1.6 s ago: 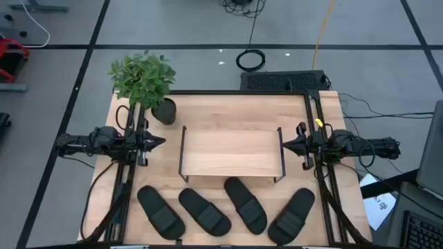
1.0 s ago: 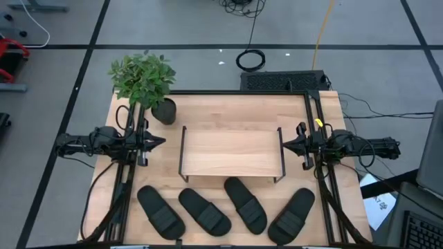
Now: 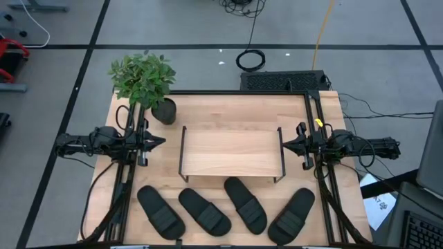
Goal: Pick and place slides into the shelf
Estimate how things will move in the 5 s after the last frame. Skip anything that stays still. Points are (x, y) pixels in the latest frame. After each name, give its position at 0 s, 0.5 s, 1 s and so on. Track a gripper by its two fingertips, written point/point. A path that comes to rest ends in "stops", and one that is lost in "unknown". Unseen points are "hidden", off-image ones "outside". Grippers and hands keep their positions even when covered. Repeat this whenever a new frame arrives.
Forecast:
robot's right gripper: (283, 144)/(283, 144) (283, 144)/(283, 144) (283, 144)/(283, 144) (283, 144)/(283, 144) (283, 144)/(283, 144) (283, 144)/(283, 144) (283, 144)/(283, 144) (283, 144)/(283, 144) (283, 144)/(283, 144) (293, 146)/(293, 146) (297, 162)/(295, 158)

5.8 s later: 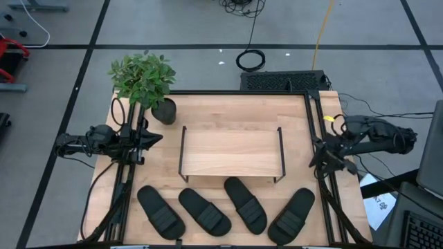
robot's left gripper: (163, 136)/(163, 137) (163, 136)/(163, 137) (165, 137)/(164, 138) (164, 137)/(164, 138) (164, 137)/(164, 138) (164, 135)/(164, 136) (170, 138)/(170, 139) (176, 155)/(175, 156) (178, 163)/(178, 164) (182, 175)/(182, 176) (183, 179)/(183, 180)
robot's right gripper: (317, 174)/(310, 167) (315, 176)/(309, 170) (314, 175)/(307, 169) (313, 160)/(312, 159) (308, 146)/(308, 146) (306, 142)/(306, 142) (306, 142)/(306, 142) (306, 143)/(306, 143) (317, 156)/(317, 156) (299, 174)/(294, 168) (293, 195)/(284, 180)

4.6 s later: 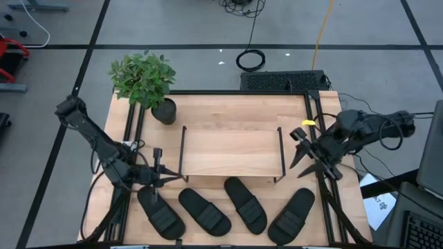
robot's left gripper: (183, 177)/(183, 178) (183, 179)/(183, 180) (183, 179)/(183, 180) (182, 179)/(182, 180) (187, 185)/(187, 187) stops
robot's right gripper: (298, 176)/(291, 168) (293, 204)/(285, 189) (280, 233)/(277, 222) (265, 236)/(265, 230) (257, 242)/(256, 234) (250, 228)/(251, 221) (258, 231)/(256, 221) (253, 226)/(251, 214) (254, 223)/(252, 210) (250, 216)/(249, 206) (248, 214)/(247, 204)

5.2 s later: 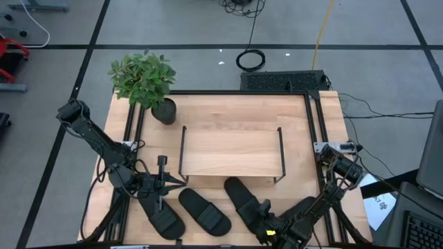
black slide sandal: (246, 205) (247, 209) (248, 213) (248, 217) (249, 225) (250, 229) (248, 225) (246, 211) (243, 187) (245, 152) (246, 137)
robot's right gripper: (248, 215)/(247, 205) (248, 215)/(248, 213) (248, 217)/(248, 216) (252, 223)/(252, 223) (255, 229)/(255, 229) (258, 235)/(258, 235) (258, 232)/(258, 232) (262, 223)/(262, 223) (253, 195)/(254, 195) (251, 155)/(252, 154) (250, 142)/(251, 142)

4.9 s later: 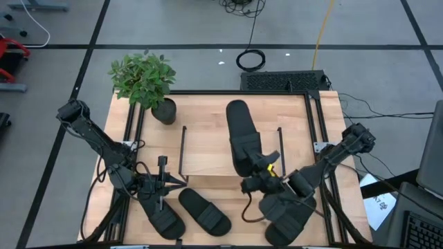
black slide sandal: (244, 138) (252, 135) (251, 138) (249, 141) (249, 145) (245, 158) (242, 162) (244, 161) (244, 162) stops
robot's right gripper: (247, 147)/(247, 146) (256, 141)/(256, 141) (256, 148)/(256, 148) (244, 161)/(244, 161) (255, 147)/(255, 147) (251, 161)/(251, 161) (246, 164)/(246, 163) (243, 170)/(245, 164) (241, 171)/(243, 162) (240, 172)/(242, 163) (241, 174)/(243, 159)

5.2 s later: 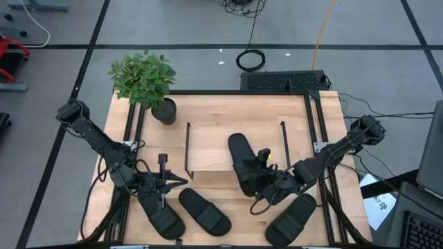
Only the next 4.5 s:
black slide sandal: (245, 165) (245, 159) (246, 153) stops
robot's left gripper: (188, 182)/(188, 183) (188, 182)/(188, 183) (188, 182)/(188, 183) (188, 182)/(188, 183) (188, 182)/(188, 183) (188, 182)/(188, 184) (188, 182)/(188, 184) (193, 181)/(193, 182) (196, 173)/(196, 174) (195, 165)/(195, 166)
robot's right gripper: (243, 174)/(245, 160) (243, 165)/(244, 161) (246, 154)/(246, 154) (242, 163)/(242, 160) (242, 173)/(242, 160) (242, 175)/(243, 159) (255, 171)/(256, 162) (269, 161)/(269, 161) (289, 155)/(289, 155) (300, 165)/(300, 165)

